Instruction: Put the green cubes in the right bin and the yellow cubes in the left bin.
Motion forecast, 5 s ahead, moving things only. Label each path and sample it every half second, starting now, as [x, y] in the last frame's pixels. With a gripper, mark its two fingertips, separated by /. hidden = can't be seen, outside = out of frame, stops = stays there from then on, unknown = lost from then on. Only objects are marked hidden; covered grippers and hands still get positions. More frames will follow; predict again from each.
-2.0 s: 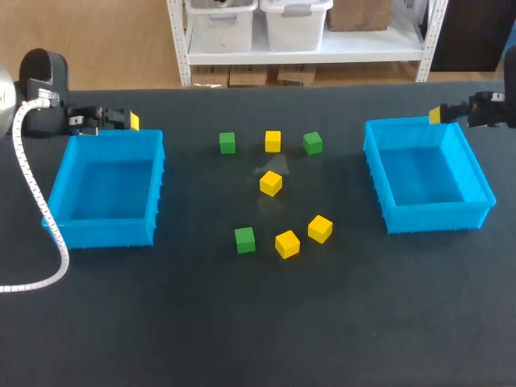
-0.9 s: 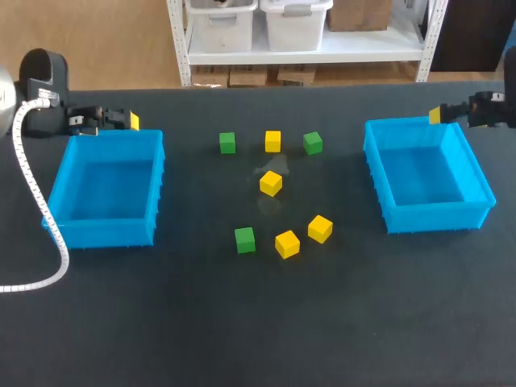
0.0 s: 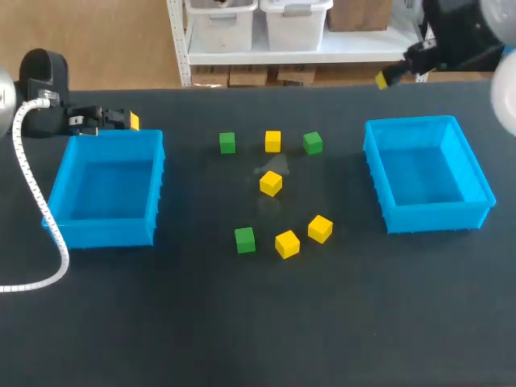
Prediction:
green cube: [313, 143] [313, 143] [313, 143] [313, 143] [313, 143] [320, 133] [333, 115] [358, 110] [404, 123] [420, 158] [414, 181]
robot's right gripper: [381, 83]/[418, 70] [334, 99]/[373, 85] [307, 130]/[347, 119] [298, 142]/[334, 129] [297, 146]/[333, 134] [314, 146]/[328, 142] [320, 129]/[333, 124] [346, 96]/[361, 92] [399, 115]/[415, 112] [420, 146]/[438, 144] [372, 121]/[414, 106]

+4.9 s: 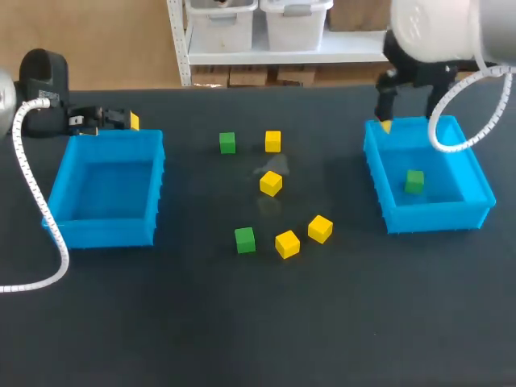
green cube: [227, 143] [227, 143] [227, 143] [227, 143] [227, 143] hidden hidden hidden hidden [277, 98] [339, 86]
robot's right gripper: [387, 129]/[427, 118] [311, 112]/[347, 90] [269, 128]/[298, 103] [253, 131]/[268, 100] [240, 143]/[247, 111] [233, 150]/[240, 117] [228, 154]/[233, 119] [229, 154]/[232, 130] [234, 142]/[237, 129] [261, 110]/[266, 98] [335, 85]/[345, 77]

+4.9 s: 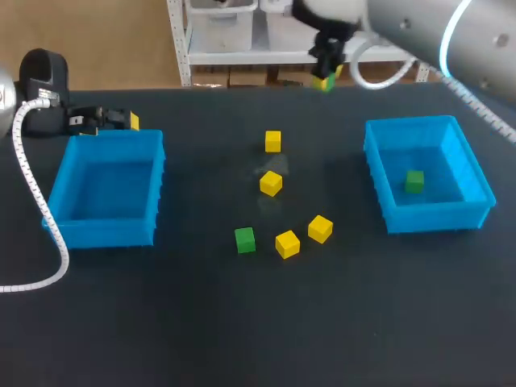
green cube: [326, 81] [391, 105] [432, 140] [441, 158] [449, 177] [452, 184] [452, 184] [452, 184] [452, 184] hidden hidden
robot's right gripper: [321, 86]/[331, 78] [384, 108]/[397, 102] [427, 144]/[441, 139] [423, 155]/[451, 143] [378, 146]/[407, 124] [320, 164]/[350, 141] [290, 193]/[311, 161] [277, 208]/[285, 172] [268, 231]/[267, 192] [261, 245]/[257, 205] [251, 251]/[247, 213]

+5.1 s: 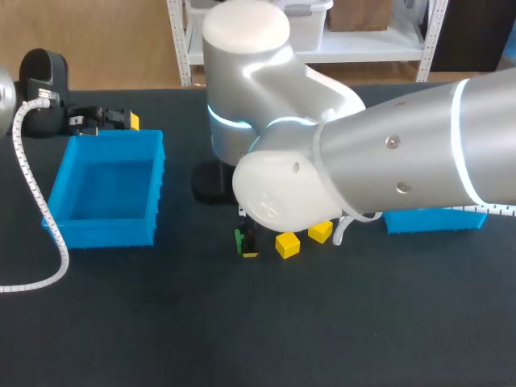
green cube: [245, 240] [247, 225] [248, 210] [291, 149] [367, 122] [414, 129] [436, 141] [429, 158] [424, 169] stops
robot's left gripper: [95, 130]/[134, 126] [95, 130]/[134, 126] [95, 130]/[134, 126] [95, 130]/[134, 126] [95, 130]/[134, 126] [95, 130]/[134, 126] [95, 130]/[134, 126] [95, 130]/[134, 126] [95, 130]/[134, 126] [113, 128]/[151, 132] [152, 111]/[185, 127]
robot's right gripper: [250, 253]/[248, 214] [251, 247]/[250, 229] [253, 218]/[254, 204] [291, 155]/[297, 141] [362, 125]/[373, 113] [429, 136]/[443, 129] [430, 149]/[445, 143] [428, 146]/[449, 138] [417, 151]/[459, 134] stops

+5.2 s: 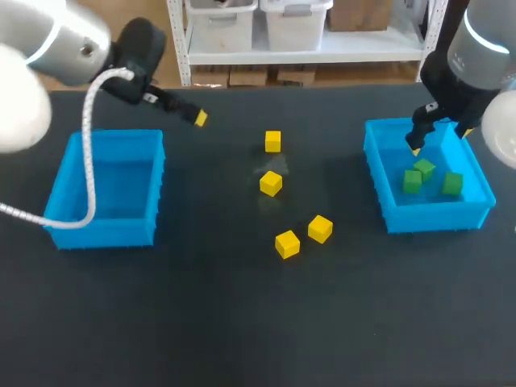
yellow cube: [271, 184] [271, 184] [271, 184] [271, 184] [271, 184] [271, 184] [267, 177] [244, 144] [178, 120] [121, 135] [111, 176]
robot's left gripper: [167, 105]/[201, 121] [210, 116]/[236, 143] [235, 139]/[260, 166] [247, 151]/[278, 176] [253, 169]/[284, 193] [255, 175]/[280, 196] [260, 178]/[271, 186] [238, 141]/[250, 149] [169, 117]/[183, 123] [103, 131]/[120, 135] [85, 142]/[120, 150]

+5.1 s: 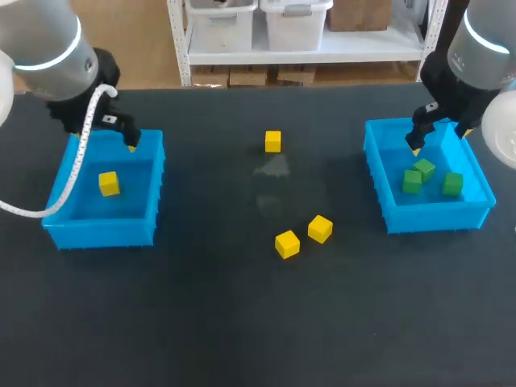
robot's left gripper: [85, 138]/[127, 147] [121, 111]/[163, 129] [194, 95]/[224, 121] [246, 104]/[267, 133] [265, 116]/[282, 145] [264, 125]/[280, 152] [265, 132]/[281, 158] [268, 134]/[284, 158] [270, 132]/[289, 157] [268, 135]/[284, 157] [273, 142]/[280, 151]

